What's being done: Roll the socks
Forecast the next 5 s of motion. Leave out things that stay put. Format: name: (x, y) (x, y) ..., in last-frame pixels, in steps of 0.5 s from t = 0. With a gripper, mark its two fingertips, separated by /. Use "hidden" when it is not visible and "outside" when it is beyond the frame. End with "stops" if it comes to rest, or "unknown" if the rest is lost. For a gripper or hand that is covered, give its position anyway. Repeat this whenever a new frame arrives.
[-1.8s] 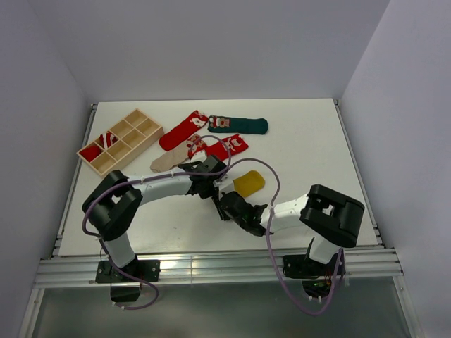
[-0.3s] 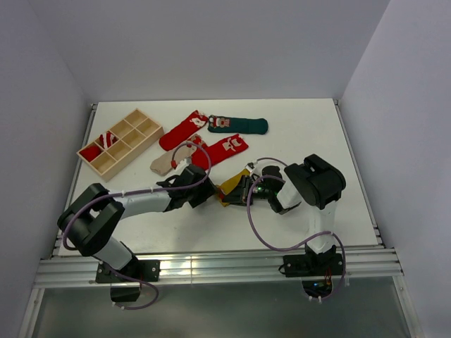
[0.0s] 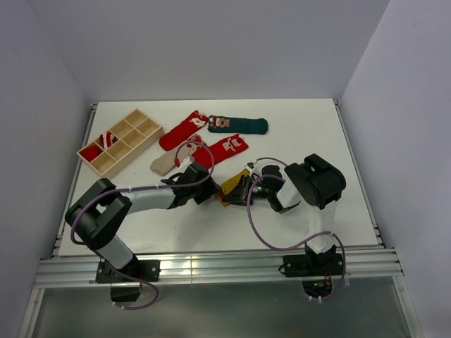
robot's right gripper: (223, 200)/(224, 200) (225, 198)/(226, 199) (227, 197)/(234, 194) (216, 205)/(225, 199) (219, 201)/(222, 200) (224, 201)/(224, 201) (223, 201)/(223, 201) (223, 202)/(223, 202) (223, 202)/(223, 202) (226, 194)/(233, 193) (217, 205)/(226, 197)

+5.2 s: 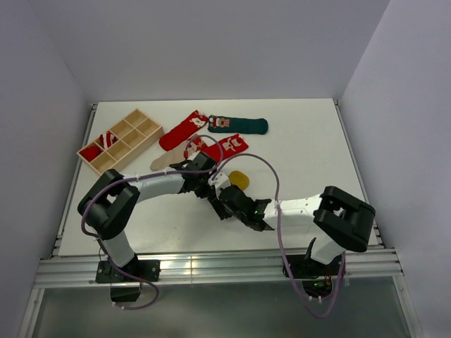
yellow sock: (230, 187) (230, 186) (226, 189) (225, 188) (225, 189) (226, 189) (226, 190) (225, 190) (225, 190) (223, 191) (220, 192)
robot's left gripper: (213, 194)/(216, 193) (212, 193)/(215, 191) (203, 194)/(215, 188) (196, 195)/(209, 186) (204, 197)/(215, 189) (211, 193)/(213, 191) (213, 192)/(213, 192) (211, 192)/(212, 192) (211, 192)/(212, 192) (201, 194)/(213, 189) (194, 193)/(207, 184)
robot's right gripper: (215, 206)/(224, 198) (218, 201)/(219, 200) (219, 199)/(219, 199) (221, 200)/(221, 200) (222, 201)/(222, 201) (222, 201)/(222, 201) (226, 200)/(232, 198) (217, 205)/(228, 197) (214, 207)/(221, 200) (219, 203)/(219, 203) (218, 203)/(218, 203)

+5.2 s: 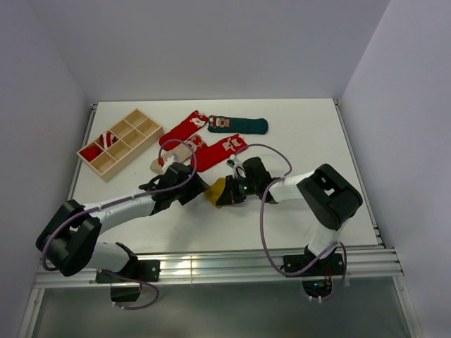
yellow sock: (219, 192) (218, 192) (218, 192) (218, 192) (218, 192) (213, 193) (209, 194) (205, 196) (204, 197) (208, 199) (216, 199)
robot's left gripper: (196, 194)/(208, 186) (201, 198)/(211, 191) (208, 192)/(208, 192) (210, 193)/(210, 193) (209, 194)/(209, 194) (206, 193)/(206, 192) (191, 199)/(203, 190) (185, 204)/(196, 194) (187, 203)/(196, 194) (201, 194)/(207, 190) (209, 193)/(212, 191)
robot's right gripper: (218, 204)/(218, 204) (215, 204)/(215, 204) (218, 202)/(220, 201) (213, 204)/(224, 196) (208, 208)/(217, 198) (211, 200)/(213, 198) (210, 198)/(210, 198) (205, 203)/(205, 203) (204, 204)/(204, 204) (207, 206)/(207, 206) (215, 202)/(219, 201)

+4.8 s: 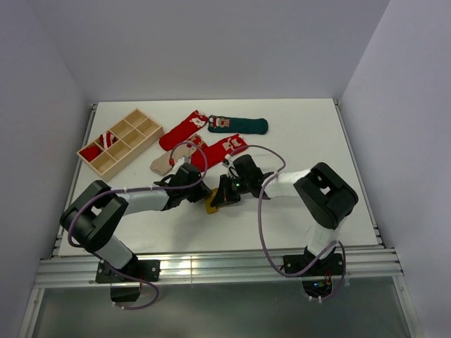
yellow sock: (214, 200) (218, 198) (221, 196) (222, 194) (220, 193) (215, 194) (213, 195) (214, 196) (214, 196) (214, 197) hidden
robot's left gripper: (207, 194)/(211, 192) (211, 193)/(214, 191) (211, 193)/(214, 191) (212, 192)/(215, 191) (211, 191)/(214, 189) (198, 195)/(211, 187) (194, 196)/(206, 187) (202, 194)/(209, 189) (207, 192)/(209, 191) stops
robot's right gripper: (213, 205)/(213, 205) (209, 204)/(220, 198) (206, 208)/(217, 201) (212, 206)/(222, 200) (219, 201)/(219, 201) (217, 199)/(217, 199) (215, 199)/(215, 199) (214, 200)/(214, 200) (218, 198)/(225, 195) (212, 204)/(223, 195) (214, 206)/(220, 199)

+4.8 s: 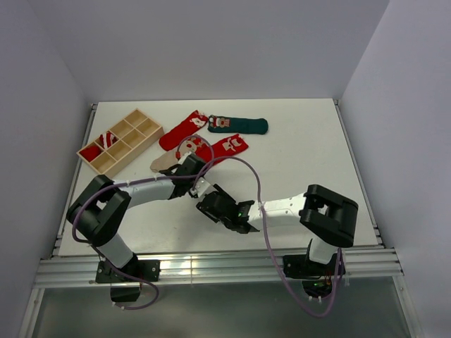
robot's left gripper: (209, 192)/(210, 191) (206, 193)/(212, 190) (190, 195)/(202, 187) (193, 200)/(203, 190) (200, 198)/(209, 188) (200, 198)/(208, 190) (205, 194)/(210, 189) (194, 190)/(200, 186) (152, 133)/(159, 131) (122, 114)/(129, 114) (118, 119)/(124, 119)
robot's right gripper: (212, 207)/(221, 197) (217, 203)/(217, 203) (214, 200)/(214, 199) (210, 201)/(211, 201) (209, 202)/(210, 202) (209, 202)/(209, 202) (210, 199)/(215, 201) (230, 186)/(241, 188) (245, 176)/(259, 173) (248, 172)/(266, 167) (248, 167)/(266, 162)

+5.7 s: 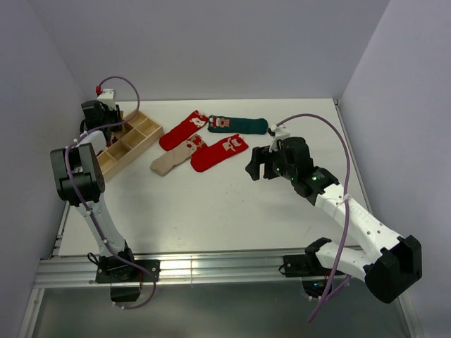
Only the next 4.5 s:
yellow sock: (119, 130) hidden hidden hidden hidden hidden (113, 136) stops
wooden compartment tray: (121, 144) (120, 144) (119, 145) (115, 144) (114, 146) (114, 149) stops
robot's left gripper: (116, 121)/(122, 121) (118, 127)/(123, 128) (117, 133)/(123, 133) (114, 134)/(120, 134) (112, 135)/(118, 135) (112, 139)/(117, 138) (108, 137)/(118, 136) (104, 125)/(114, 123) (108, 129)/(115, 127) (113, 130)/(113, 130)

